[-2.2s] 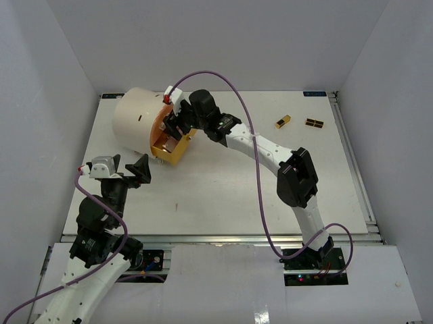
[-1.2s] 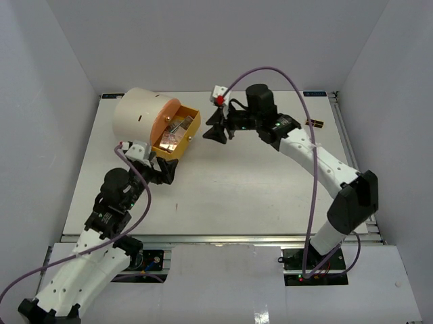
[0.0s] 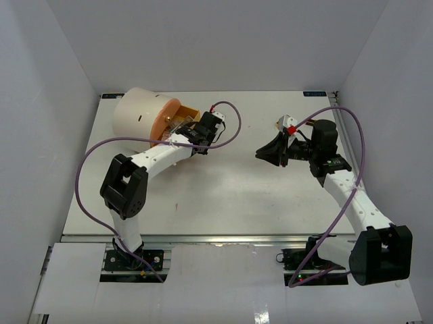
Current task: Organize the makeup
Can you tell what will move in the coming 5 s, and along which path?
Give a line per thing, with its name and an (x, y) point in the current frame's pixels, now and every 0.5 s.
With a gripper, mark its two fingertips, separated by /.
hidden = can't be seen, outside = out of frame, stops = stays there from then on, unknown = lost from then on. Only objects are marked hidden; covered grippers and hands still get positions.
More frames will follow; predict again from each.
yellow drawer: (175, 134) (164, 132) stops
gray-green drawer: hidden hidden hidden (169, 140) (169, 140) (169, 140) (169, 140) (173, 141) (180, 143) stops
robot's left gripper: (194, 143)/(199, 146) (172, 133)/(191, 141) (177, 130)/(197, 138) (182, 146)/(195, 147) (170, 146)/(182, 142) (167, 144)/(177, 139) (168, 144)/(172, 143) (178, 147)/(182, 146) (192, 157)/(198, 155) (195, 159)/(210, 157) (213, 154)/(234, 161)
robot's right gripper: (255, 155)/(256, 151) (255, 156)/(256, 153) (255, 156)/(256, 153) (255, 156)/(255, 153) (255, 156)/(255, 153) (255, 156)/(256, 153) (256, 155)/(257, 152) (256, 155)/(257, 152) (257, 155)/(257, 152) (258, 154)/(259, 151) (270, 146)/(273, 141)

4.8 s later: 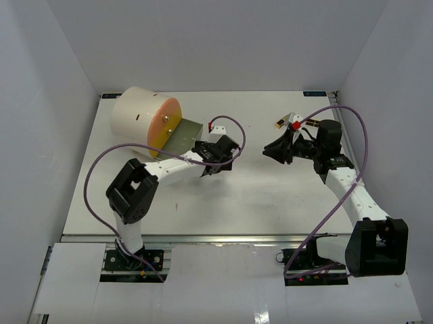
black lipstick with gold trim: (314, 123) (314, 123) (314, 123) (314, 123) (314, 123) (314, 123) (314, 123) (286, 131) (258, 140) hidden hidden
robot's left gripper: (201, 161)/(222, 162) (221, 158)/(237, 171) (200, 162)/(215, 178) (196, 159)/(212, 174) (195, 159)/(211, 173) (194, 159)/(210, 173) (193, 158)/(210, 172) (193, 158)/(209, 172) (187, 152)/(204, 167) (128, 148)/(155, 154) (122, 149)/(149, 152)
robot's right gripper: (262, 151)/(264, 147) (272, 136)/(288, 129) (296, 122)/(309, 108) (310, 129)/(319, 113) (313, 130)/(321, 114) (314, 127)/(318, 117) (314, 127)/(316, 122) (302, 134)/(304, 129) (278, 140)/(279, 135) (208, 139)/(207, 133) (185, 135)/(184, 129)

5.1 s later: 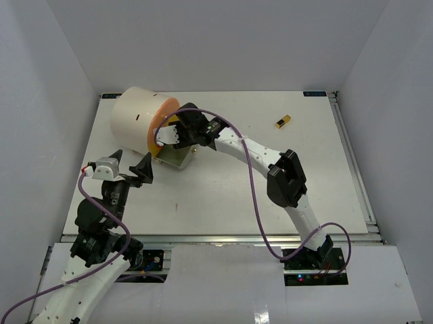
gold and black lipstick: (283, 122) (283, 122) (283, 122) (283, 122) (283, 122) (283, 122) (277, 122) (241, 125) (191, 132) (185, 138) (182, 149)
robot's left gripper: (122, 149)/(149, 152) (128, 148)/(155, 153) (138, 148)/(164, 155) (141, 148)/(166, 155) (141, 148)/(166, 155) (141, 148)/(166, 155) (141, 148)/(166, 154) (140, 148)/(165, 155) (137, 148)/(162, 154) (136, 148)/(162, 154) (143, 145)/(167, 152)
robot's right gripper: (187, 138)/(185, 126) (198, 135)/(204, 117) (262, 111)/(282, 112) (277, 114)/(295, 121) (277, 115)/(293, 122) (278, 119)/(288, 123) (278, 121)/(282, 122) (229, 126)/(232, 124) (191, 135)/(193, 132) (185, 138)/(190, 133) (196, 137)/(198, 134)

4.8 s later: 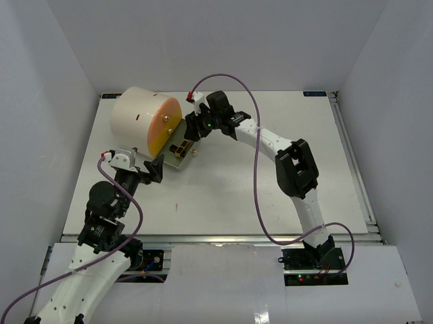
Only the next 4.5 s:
gray-green drawer: (181, 144) (181, 144) (181, 144) (181, 144) (175, 142) stops
black lipstick with gold trim: (178, 151) (178, 151) (178, 151) (179, 151) (168, 146) hidden hidden hidden hidden hidden
gold and black lipstick: (182, 149) (182, 149) (182, 149) (184, 149) (173, 143) hidden hidden hidden hidden hidden
robot's left gripper: (137, 147)/(163, 154) (163, 101)/(173, 103) (113, 96)/(130, 88) (120, 105)/(134, 98) (124, 107)/(137, 101) (124, 107)/(137, 100) (116, 106)/(130, 97) (103, 96)/(119, 87) (167, 145)/(178, 155) (173, 156)/(183, 169)
robot's right gripper: (185, 137)/(192, 130) (209, 142)/(210, 142) (212, 141)/(212, 141) (210, 145)/(210, 145) (187, 142)/(187, 142) (176, 139)/(176, 139) (185, 142)/(185, 142) (236, 137)/(242, 130) (272, 149)/(288, 136) (282, 157)/(299, 147)

